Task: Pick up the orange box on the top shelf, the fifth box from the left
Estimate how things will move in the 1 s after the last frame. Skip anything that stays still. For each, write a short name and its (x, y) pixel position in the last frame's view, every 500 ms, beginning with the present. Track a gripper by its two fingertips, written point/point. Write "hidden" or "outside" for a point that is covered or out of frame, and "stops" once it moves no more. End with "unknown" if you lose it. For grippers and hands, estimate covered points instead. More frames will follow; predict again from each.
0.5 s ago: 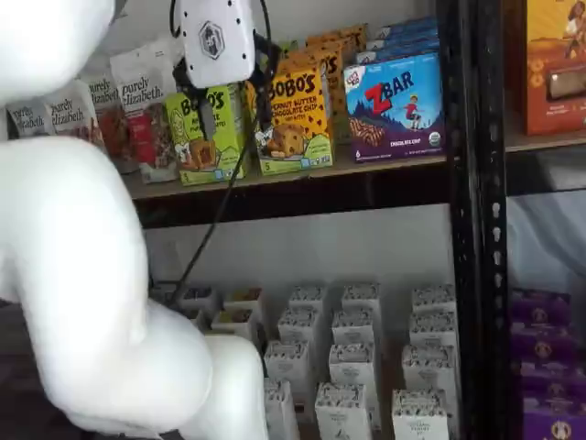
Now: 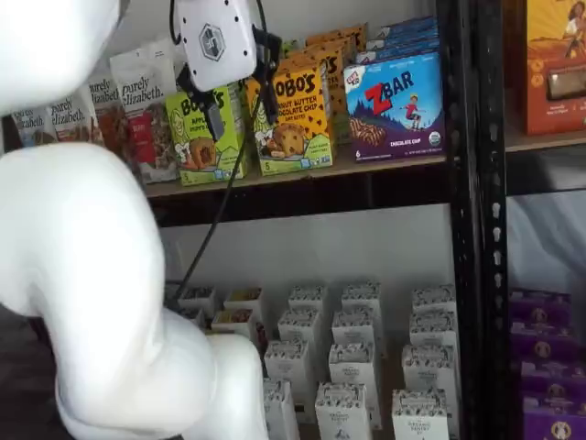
gripper: (223, 134)/(273, 120) (238, 125)/(286, 107) (256, 113)/(300, 90)

